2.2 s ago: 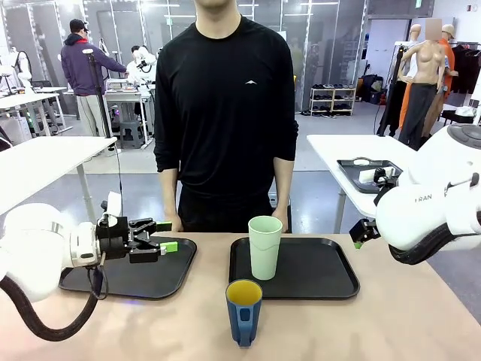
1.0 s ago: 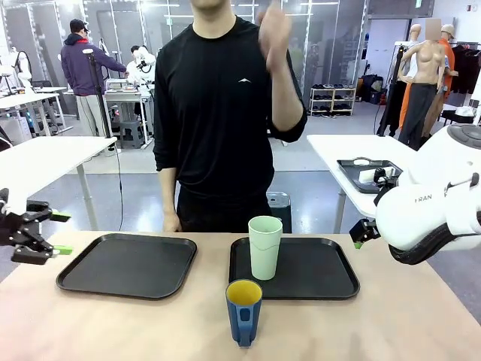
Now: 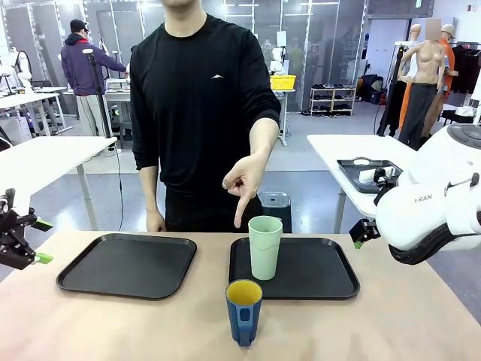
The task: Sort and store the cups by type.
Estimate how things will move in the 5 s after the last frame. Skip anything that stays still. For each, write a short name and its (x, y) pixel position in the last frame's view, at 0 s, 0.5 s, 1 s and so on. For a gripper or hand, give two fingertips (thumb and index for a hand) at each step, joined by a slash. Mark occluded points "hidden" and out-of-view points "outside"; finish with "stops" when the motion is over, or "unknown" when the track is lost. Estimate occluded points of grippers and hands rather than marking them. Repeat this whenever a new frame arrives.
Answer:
hand on the left: (165, 231)/(159, 238) (172, 233)/(167, 241) (175, 234)/(170, 241) (176, 234)/(171, 241) stops
hand on the right: (225, 187)/(238, 227) (229, 193)/(242, 233) (231, 194)/(244, 234) (232, 193)/(244, 233) (232, 193)/(245, 233) (233, 192)/(244, 232) (233, 192)/(243, 232) (235, 194)/(245, 233) (237, 195)/(246, 235) (238, 196)/(247, 238) (237, 198)/(246, 239)
robot's right gripper: (392, 241)/(357, 245) (392, 241)/(357, 245) (391, 241)/(357, 245) (389, 246)/(373, 271) (391, 239)/(395, 272) (390, 239)/(395, 272) (369, 259)/(380, 291) (335, 278)/(349, 310) (312, 273)/(320, 306) (301, 277)/(307, 307) (301, 277)/(307, 308)

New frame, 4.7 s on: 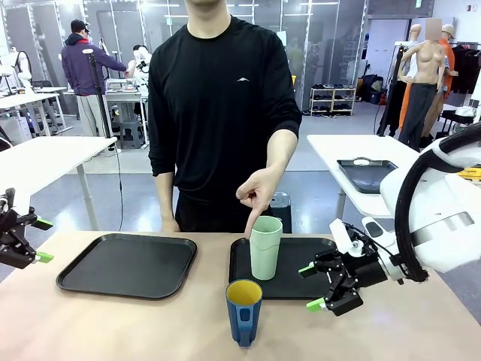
hand on the right: (238, 197)/(247, 238) (236, 198)/(245, 240) (234, 200)/(244, 242) (233, 200)/(241, 242) (234, 199)/(242, 241) (234, 198)/(243, 239) (234, 198)/(243, 239) (234, 198)/(243, 239) (234, 198)/(243, 239) (235, 193)/(243, 229) (245, 182)/(251, 197)
robot's right gripper: (301, 277)/(307, 307) (299, 280)/(305, 310) (279, 290)/(284, 322) (266, 297)/(272, 329) (255, 298)/(261, 329) (245, 299)/(252, 330) (238, 302)/(245, 333) (233, 305)/(240, 336) (231, 304)/(237, 332) (228, 313)/(231, 326) (229, 307)/(234, 330)

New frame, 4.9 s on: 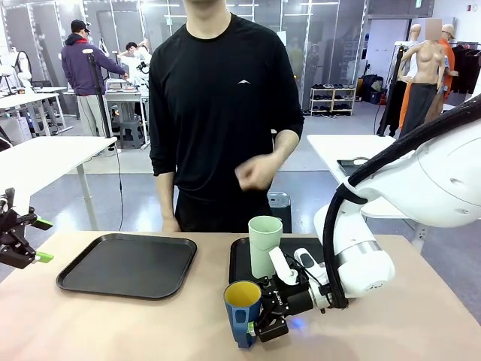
blue mug with yellow interior: (243, 314) (239, 299) (234, 285) (232, 279) (218, 283) (181, 286) (148, 276) (128, 265) (113, 259) (119, 254) (125, 254)
hand on the right: (237, 173)/(243, 189) (276, 220)/(282, 228) (278, 226)/(284, 234) (279, 230)/(285, 238) stops
robot's right gripper: (229, 307)/(234, 331) (224, 291)/(228, 315) (216, 273)/(220, 299) (216, 273)/(220, 298) (211, 274)/(215, 300) (162, 283)/(164, 310) (135, 268)/(130, 291) (116, 261)/(108, 283) (104, 257)/(94, 277) (118, 248)/(106, 266) (126, 247)/(114, 264)

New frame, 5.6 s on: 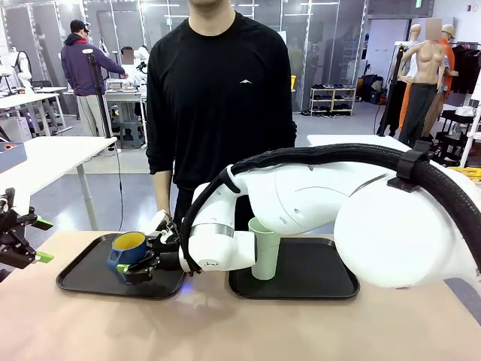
blue mug with yellow interior: (129, 256) (135, 261) (136, 262) stops
robot's right gripper: (130, 252)/(118, 269) (136, 256)/(124, 272) (138, 257)/(126, 273) (143, 255)/(126, 275) (143, 254)/(127, 275) (146, 255)/(129, 275) (148, 255)/(130, 274) (155, 256)/(136, 276) (166, 261)/(146, 281) (172, 266)/(153, 289) (173, 267)/(154, 290)

